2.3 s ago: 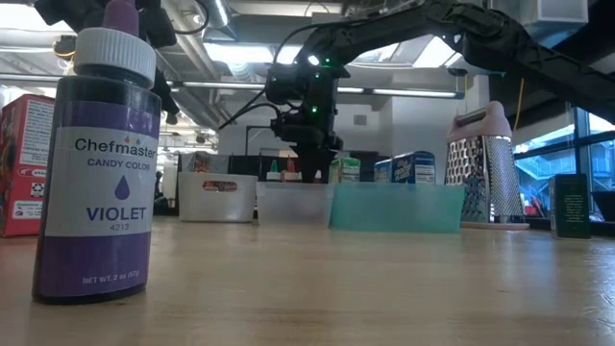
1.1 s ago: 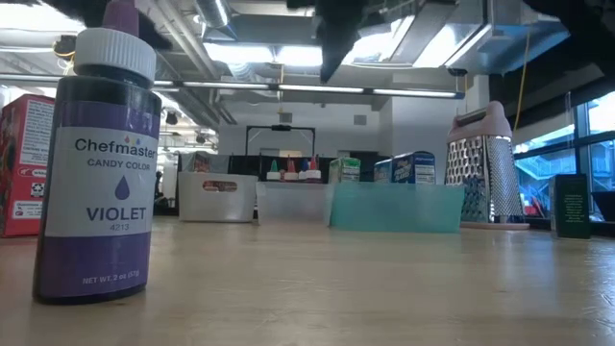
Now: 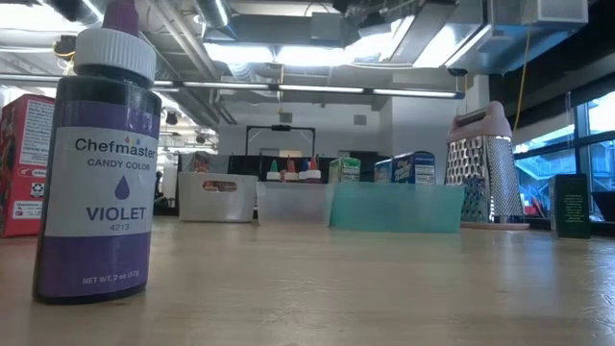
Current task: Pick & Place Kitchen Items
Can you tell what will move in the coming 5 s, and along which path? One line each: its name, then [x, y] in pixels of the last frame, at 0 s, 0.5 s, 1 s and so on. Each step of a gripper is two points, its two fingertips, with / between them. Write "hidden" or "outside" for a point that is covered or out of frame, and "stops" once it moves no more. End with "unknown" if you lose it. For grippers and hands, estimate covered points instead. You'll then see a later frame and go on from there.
robot's left gripper: [75, 21]/outside outside outside outside outside outside outside outside outside outside outside
robot's right gripper: outside/[337, 9] outside/[312, 11] outside outside outside outside outside outside outside outside outside

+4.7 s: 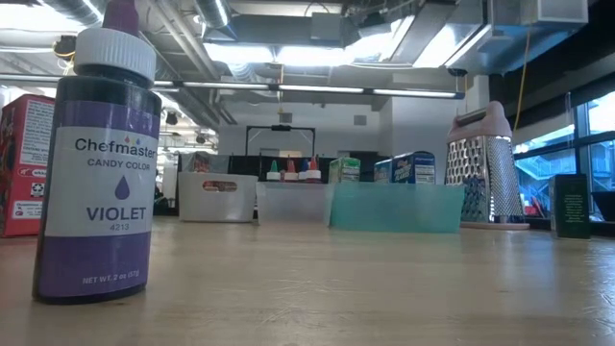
small clear jar: hidden hidden hidden hidden hidden hidden hidden [188, 120] [192, 144] [194, 162] [195, 180]
robot's left gripper: outside outside outside outside outside [164, 42]/[153, 38] [181, 90]/[174, 89] [184, 121]/[181, 120] [187, 140]/[187, 139] [191, 154]/[192, 154] [192, 171]/[193, 170]

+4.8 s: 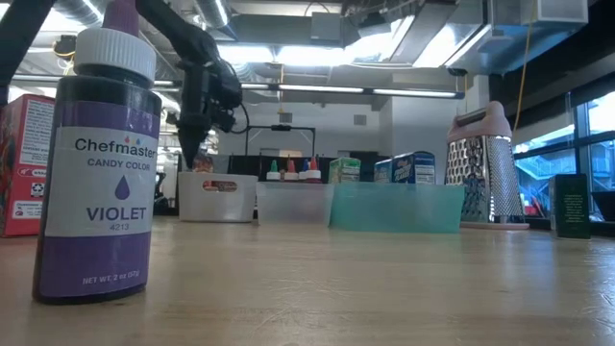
small clear jar: [195, 173] [195, 189] hidden hidden hidden hidden hidden hidden hidden hidden hidden
robot's left gripper: [190, 165]/[191, 165] [190, 179]/[192, 178] [191, 179]/[193, 178] [187, 177]/[188, 177] [189, 151]/[190, 150] [202, 79]/[206, 75] [207, 24]/[206, 14] [202, 32]/[198, 21] [197, 22]/[190, 9] [199, 11]/outside [192, 18]/[177, 1]

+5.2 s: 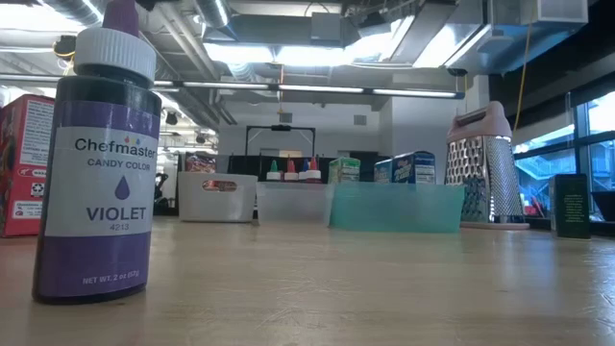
violet candy color bottle: [101, 163] [101, 163] [101, 163] [101, 163] [101, 163] [101, 163] [102, 162] [115, 153] [237, 52] [272, 126] [269, 165]
robot's left gripper: outside outside outside outside outside outside outside outside [148, 16]/outside [136, 10]/outside [137, 6]/outside
robot's right gripper: outside outside outside outside/[149, 29] [51, 44]/[155, 94] [46, 57]/[150, 105] [77, 70]/[127, 95] [94, 59]/[140, 82] [229, 24]/[247, 30] [263, 102]/[275, 103] [260, 144]/[271, 143]

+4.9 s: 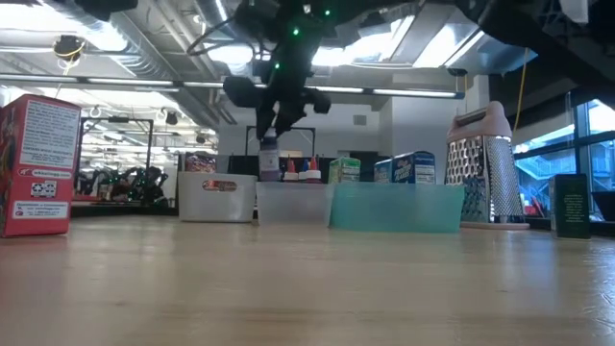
violet candy color bottle: [269, 161] [268, 183] [269, 187] [273, 190] stops
robot's right gripper: [261, 137]/[272, 137] [259, 157]/[270, 157] [259, 161]/[272, 161] [254, 159]/[271, 159] [255, 104]/[275, 108] outside/[362, 26] outside outside outside outside outside

